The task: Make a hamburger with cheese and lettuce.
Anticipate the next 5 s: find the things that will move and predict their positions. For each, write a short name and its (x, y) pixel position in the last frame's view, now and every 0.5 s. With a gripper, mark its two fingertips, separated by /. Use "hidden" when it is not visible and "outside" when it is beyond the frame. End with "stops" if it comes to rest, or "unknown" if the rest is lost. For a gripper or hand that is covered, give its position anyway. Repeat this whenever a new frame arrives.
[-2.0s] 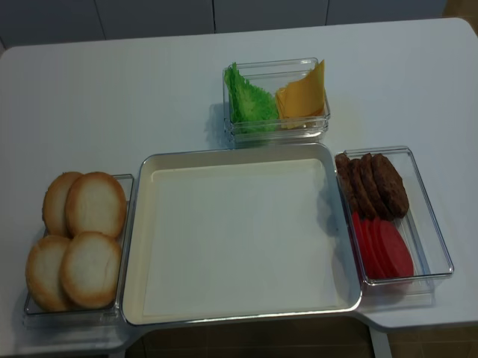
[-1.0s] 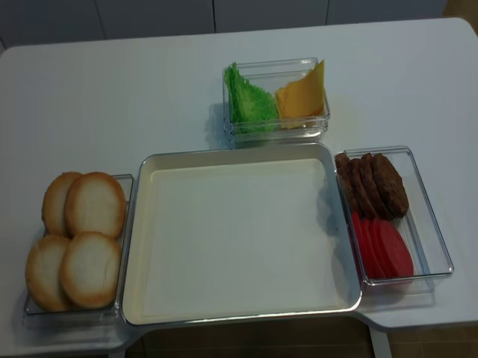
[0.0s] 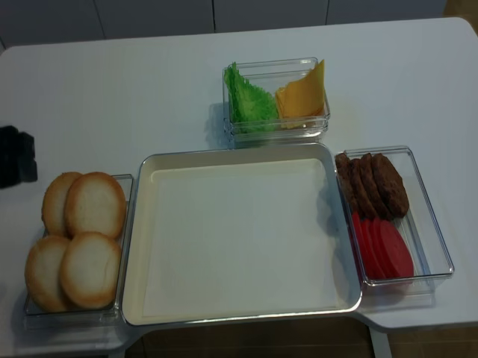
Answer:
toasted bun slice: (67, 206) (67, 206) (67, 206) (67, 206) (67, 206) (68, 206) (64, 198) (91, 188) (139, 176) (187, 164) (212, 187)
black robot gripper: (36, 176)/(32, 179) (48, 184)/(35, 185) (59, 187)/(44, 188) (69, 190)/(55, 192) (67, 193)/(60, 195) (65, 193)/(61, 195) (58, 182)/(53, 184) (83, 170)/(78, 171) (129, 156)/(125, 158) (176, 143)/(171, 145) (202, 166)/(197, 169)

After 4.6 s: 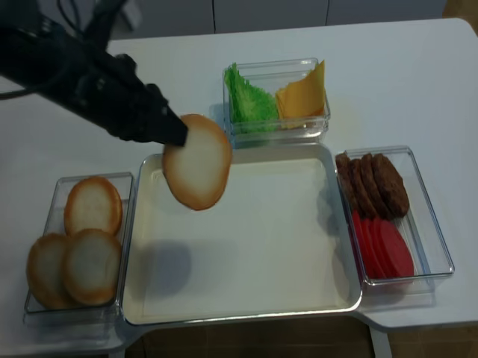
toasted bun slice: (196, 162) (216, 194) (236, 226) stops
black robot gripper: (185, 140)/(181, 142) (206, 173)/(201, 175) (226, 205)/(222, 208) (226, 203)/(222, 206) (228, 203)/(218, 206) (231, 203)/(212, 206) (228, 181)/(206, 182) (175, 153)/(150, 149) (86, 144)/(58, 140) (25, 162)/(1, 160) outside

